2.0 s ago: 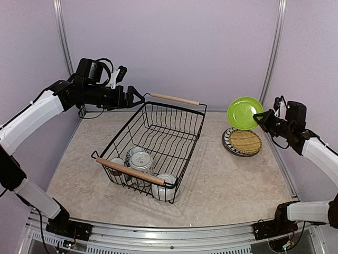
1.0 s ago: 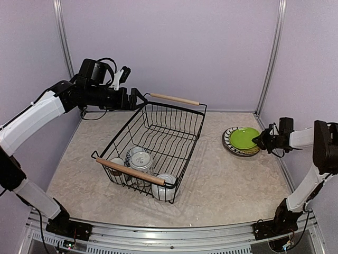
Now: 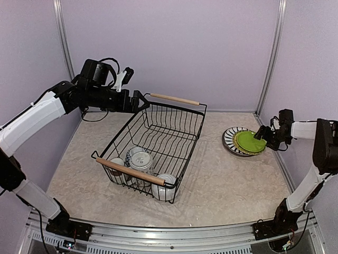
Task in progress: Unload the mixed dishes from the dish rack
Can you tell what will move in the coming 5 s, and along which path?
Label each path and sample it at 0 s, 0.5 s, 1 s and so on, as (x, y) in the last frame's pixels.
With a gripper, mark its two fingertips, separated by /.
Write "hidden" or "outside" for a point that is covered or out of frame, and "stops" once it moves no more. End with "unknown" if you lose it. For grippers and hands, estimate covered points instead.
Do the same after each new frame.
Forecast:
white patterned mug with orange interior: (142, 169) (142, 169) (142, 169) (142, 169) (142, 169) (141, 169) (141, 169) (141, 170) (142, 153) (143, 132) (147, 114)
robot's left gripper: (132, 105)/(149, 105) (133, 106)/(151, 108) (133, 106)/(152, 109) (132, 106)/(151, 110) (132, 128)/(153, 131) (131, 154)/(152, 158) (133, 162)/(153, 168) (133, 163)/(153, 169) (132, 161)/(152, 168) (132, 141)/(151, 146) (134, 106)/(149, 97)
robot's right gripper: (255, 136)/(266, 144) (255, 138)/(267, 147) (250, 138)/(262, 147) (254, 139)/(268, 148) (258, 129)/(272, 137) (258, 129)/(271, 136) (258, 129)/(272, 136) (258, 129)/(271, 136) (256, 129)/(270, 136) (251, 129)/(264, 136) (211, 119)/(222, 125)

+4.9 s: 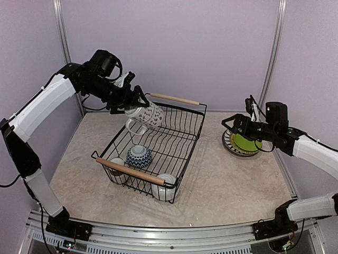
white patterned mug with orange interior: (144, 116) (156, 108) (163, 103) (166, 102) (173, 107) (220, 124) (248, 143) (259, 162) (260, 166) (259, 163) (259, 162)
robot's left gripper: (132, 111)/(149, 105) (146, 108)/(153, 93) (154, 104)/(157, 88) (160, 104)/(161, 87) (144, 103)/(148, 86) (118, 93)/(127, 83) (112, 99)/(124, 92) (112, 101)/(124, 94) (111, 101)/(123, 94) (113, 103)/(125, 96) (127, 117)/(141, 113)
robot's right gripper: (222, 122)/(234, 129) (174, 104)/(181, 106) (173, 96)/(173, 99) (175, 96)/(174, 96) (179, 100)/(179, 101) (220, 108)/(221, 108) (246, 153)/(248, 153) (255, 161)/(256, 161) (252, 160)/(253, 160) (248, 153)/(260, 155) (250, 143)/(266, 145)

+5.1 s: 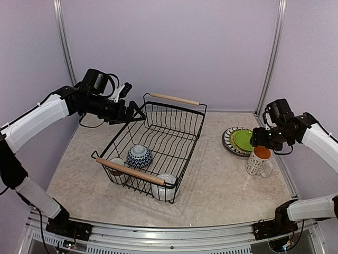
blue zigzag bowl with red interior: (139, 157) (139, 157) (139, 157) (139, 157) (139, 156) (139, 156) (140, 141) (141, 131) (142, 123) (143, 121) (149, 117)
robot's left gripper: (130, 120)/(145, 118) (134, 138)/(150, 140) (133, 147)/(146, 150) (132, 148)/(144, 152) (134, 149)/(144, 152) (135, 148)/(144, 151) (133, 135)/(142, 136) (130, 124)/(137, 120) (131, 118)/(136, 113) (133, 119)/(138, 113) (135, 117)/(140, 112)
robot's right gripper: (250, 142)/(266, 144) (249, 140)/(265, 142) (250, 139)/(267, 142) (250, 139)/(266, 142) (250, 140)/(266, 143) (250, 138)/(266, 142) (238, 124)/(254, 129) (179, 110)/(193, 114) (152, 108)/(159, 117) (145, 107)/(146, 114) (144, 113)/(144, 114)

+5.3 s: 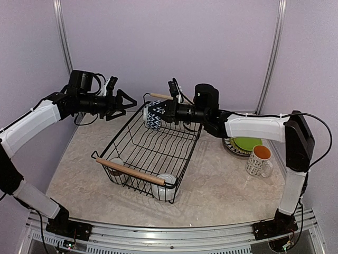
blue zigzag bowl with red interior: (153, 115) (194, 115) (229, 143) (235, 160) (235, 165) stops
robot's left gripper: (126, 112)/(136, 104) (123, 111)/(135, 103) (124, 112)/(135, 104) (124, 113)/(136, 105) (126, 115)/(138, 108) (128, 117)/(141, 111) (129, 119)/(143, 114) (135, 128)/(153, 129) (127, 148)/(148, 153) (119, 156)/(140, 164) (111, 162)/(132, 171)
robot's right gripper: (149, 110)/(149, 111) (181, 112)/(182, 112) (219, 145)/(220, 144) (221, 162)/(223, 162) (223, 168)/(224, 168) (221, 169)/(229, 166) (217, 164)/(233, 159) (225, 150)/(244, 147) (234, 148)/(254, 146) stops

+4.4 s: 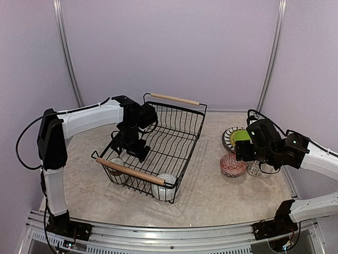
white cup with brown band: (118, 170) (119, 171) (121, 172) (122, 173) (125, 161) (134, 134) (142, 121) (148, 113) stops
robot's left gripper: (121, 154)/(142, 162) (112, 161)/(133, 170) (112, 165)/(133, 172) (113, 169)/(132, 175) (117, 164)/(133, 169) (123, 133)/(138, 133) (139, 117)/(146, 109) (141, 117)/(144, 108) (143, 117)/(145, 109) (140, 114)/(143, 106) (145, 118)/(147, 110)
robot's right gripper: (236, 147)/(256, 145) (234, 149)/(255, 146) (233, 149)/(254, 146) (233, 149)/(253, 145) (232, 147)/(253, 144) (226, 142)/(247, 140) (198, 124)/(218, 124) (158, 117)/(171, 117) (155, 115)/(162, 115) (159, 115)/(167, 115) (154, 109)/(155, 109)

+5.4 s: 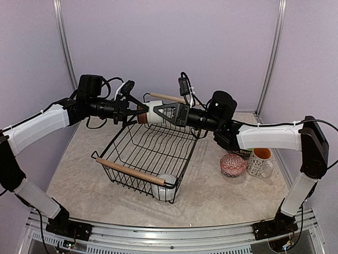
white cup with brown band: (150, 112) (186, 117) (225, 137) (253, 173) (256, 176) (253, 175) stops
robot's left gripper: (144, 118)/(147, 109) (137, 115)/(143, 105) (137, 115)/(143, 105) (137, 116)/(144, 106) (137, 116)/(144, 106) (137, 117)/(144, 107) (137, 117)/(144, 107) (144, 125)/(154, 118) (152, 146)/(169, 146) (149, 161)/(165, 162) (150, 174)/(164, 175)
robot's right gripper: (155, 109)/(155, 109) (177, 111)/(178, 111) (224, 131)/(225, 131) (248, 168)/(249, 168) (253, 172)/(254, 172) (247, 171)/(247, 171) (243, 170)/(249, 171) (241, 154)/(255, 157) (242, 150)/(258, 153) (242, 144)/(259, 147) (246, 143)/(262, 146)

